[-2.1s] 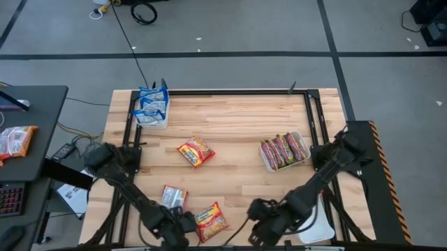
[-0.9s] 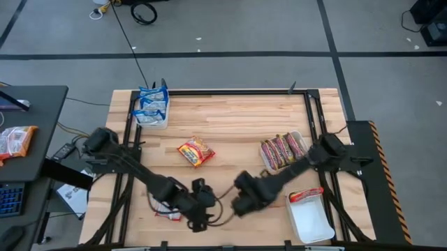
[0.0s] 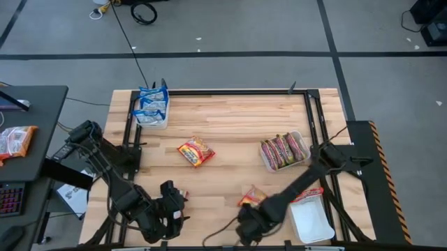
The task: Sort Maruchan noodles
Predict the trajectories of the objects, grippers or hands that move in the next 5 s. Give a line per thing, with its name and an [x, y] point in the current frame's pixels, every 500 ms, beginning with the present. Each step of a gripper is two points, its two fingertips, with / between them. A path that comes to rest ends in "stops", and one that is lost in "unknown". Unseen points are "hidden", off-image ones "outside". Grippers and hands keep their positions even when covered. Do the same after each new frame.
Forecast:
red and yellow noodle packet: [256, 203] [256, 203] [256, 203] [256, 198] [255, 195] [257, 206] [284, 218] [303, 227] [310, 234] [313, 238] [313, 238]
robot's left gripper: [188, 201]/[191, 217] [189, 200]/[192, 216] [192, 198]/[195, 214] [192, 198]/[195, 214] [192, 197]/[195, 213] [195, 196]/[199, 212] [204, 191]/[209, 206] [210, 180]/[217, 192] [214, 179]/[221, 190] [217, 179]/[224, 191] [222, 166]/[229, 179]
robot's right gripper: [255, 236]/[259, 231] [254, 224]/[254, 217] [256, 221]/[255, 213] [254, 217]/[254, 206] [255, 209]/[255, 200] [254, 211]/[254, 211] [281, 216]/[281, 215] [324, 236]/[324, 236] [318, 243]/[318, 243] [315, 242]/[315, 242] [315, 234]/[315, 233]

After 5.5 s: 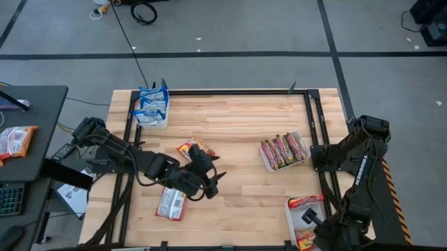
red and yellow noodle packet: [196, 152] [196, 152] [196, 152] [196, 152] [200, 153] [217, 155] [222, 155] stops
robot's left gripper: [220, 157]/[227, 171] [217, 149]/[224, 164] [199, 149]/[210, 159] [185, 147]/[190, 159] [171, 139]/[174, 151] [192, 166]/[193, 177] [193, 169]/[192, 182] [186, 156]/[190, 169] [183, 149]/[190, 161] [180, 160]/[187, 173] [180, 159]/[187, 171]
robot's right gripper: [316, 243]/[316, 243] [316, 244]/[314, 241] [309, 216]/[304, 209] [288, 208]/[286, 197] [267, 201]/[266, 190] [255, 182]/[254, 172] [241, 183]/[238, 174] [236, 164]/[230, 159] [232, 160]/[225, 156] [237, 161]/[230, 158] [238, 158]/[229, 154]

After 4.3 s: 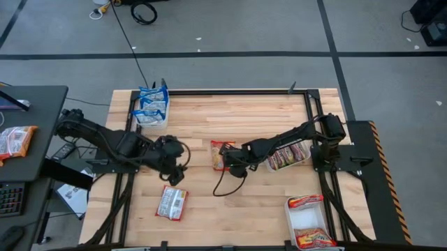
red and yellow noodle packet: [223, 155] [223, 155] [220, 155] [218, 158] [242, 172] [305, 204] [317, 220] [312, 226] stops
robot's left gripper: [182, 156]/[188, 168] [180, 160]/[186, 172] [182, 156]/[189, 168] [184, 155]/[192, 166] [184, 154]/[192, 165] [189, 151]/[197, 163] [202, 152]/[205, 168] [186, 158]/[189, 174] [166, 166]/[171, 179] [144, 181]/[152, 192] [136, 204]/[144, 215]
robot's right gripper: [235, 160]/[229, 156] [237, 158]/[230, 154] [233, 159]/[225, 155] [220, 161]/[220, 160] [248, 172]/[248, 172] [319, 203]/[319, 203] [322, 224]/[322, 224] [317, 230]/[317, 229] [318, 235]/[317, 231] [301, 227]/[299, 220] [283, 222]/[281, 215]

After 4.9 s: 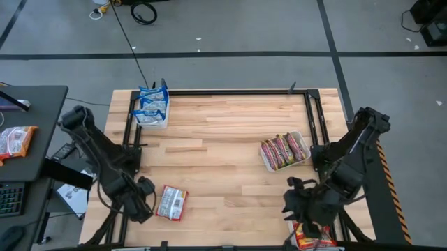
red noodle packet with white label: [172, 203] [186, 196] [199, 189] [211, 184] [218, 179] [226, 174] [222, 178] [222, 178] [222, 178] [222, 178] [230, 188]
robot's left gripper: [135, 202]/[143, 213] [151, 202]/[159, 212] [168, 193]/[175, 203] [176, 194]/[185, 202] [194, 173]/[202, 181] [176, 143]/[186, 151] [166, 129]/[175, 136] [174, 127]/[180, 136] [159, 110]/[164, 118] [160, 110]/[165, 118] [167, 118]/[171, 128]
robot's right gripper: [287, 221]/[285, 214] [269, 225]/[267, 219] [243, 210]/[239, 202] [230, 201]/[227, 193] [227, 175]/[226, 166] [245, 174]/[245, 166] [224, 203]/[222, 194] [210, 174]/[208, 165] [218, 179]/[212, 167] [220, 176]/[217, 170] [217, 177]/[217, 176]

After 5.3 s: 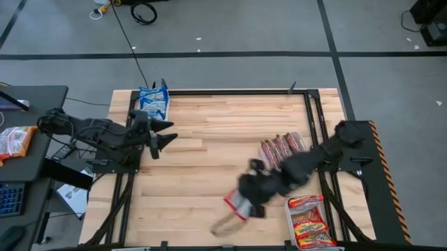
red and yellow noodle packet: [310, 226] [310, 227] [309, 225] [308, 223] [312, 229] [313, 231] [313, 231] [313, 231] [315, 231] [318, 231] [319, 232]
red noodle packet with white label: [242, 202] [300, 218] [301, 211] [301, 204] [307, 209] [308, 210] [308, 210] [308, 210] [310, 211] [313, 211] [314, 212]
red and orange noodle packet: [305, 202] [305, 202] [303, 198] [300, 194] [305, 199] [307, 200] [307, 200] [307, 200] [309, 200] stops
robot's left gripper: [174, 123]/[179, 134] [203, 132]/[205, 145] [215, 145]/[217, 157] [214, 144]/[217, 156] [215, 146]/[217, 159] [215, 148]/[217, 161] [215, 153]/[216, 166] [213, 159]/[213, 173] [213, 158]/[213, 171] [213, 156]/[213, 170] [213, 153]/[214, 167]
robot's right gripper: [241, 192]/[241, 191] [298, 209]/[299, 208] [307, 200]/[308, 199] [300, 196]/[302, 194] [310, 215]/[312, 207] [314, 224]/[314, 216] [301, 206]/[301, 194] [304, 219]/[303, 213] [305, 202]/[305, 201] [312, 219]/[312, 218] [320, 232]/[320, 231]

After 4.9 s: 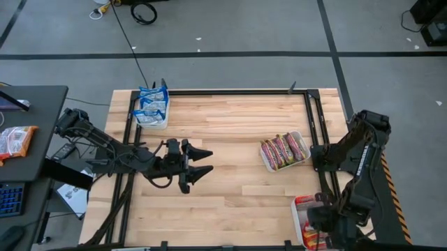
red and yellow noodle packet: [323, 241] [322, 240] [321, 236] [319, 230] [318, 225] [318, 225] [318, 225] [318, 226] [318, 225] [316, 231] [312, 237]
red and yellow noodle packet: [319, 232] hidden [318, 226] [317, 220] [316, 215] hidden hidden hidden hidden hidden [309, 226]
red noodle packet with white label: [314, 213] [314, 211] [314, 207] [314, 203] [314, 200] [314, 199] [314, 199] [314, 199] [314, 199] [311, 203] [308, 209]
white plastic bin: [316, 222] [316, 222] [315, 219] [315, 214] [314, 210] [314, 210] [314, 210] [314, 210] [314, 210] [311, 215] [308, 221]
red and orange noodle packet: [312, 199] [312, 199] [313, 197] [314, 192] [314, 188] [314, 188] [314, 188] [314, 189] [314, 188] [311, 192] [307, 198]
robot's right gripper: [320, 229]/[320, 227] [312, 236]/[312, 234] [305, 225]/[306, 223] [308, 220]/[308, 213] [312, 230]/[308, 222] [306, 226]/[302, 218] [308, 228]/[303, 221] [306, 223]/[300, 217] [304, 222]/[301, 218] [303, 227]/[302, 227] [302, 224]/[302, 224]

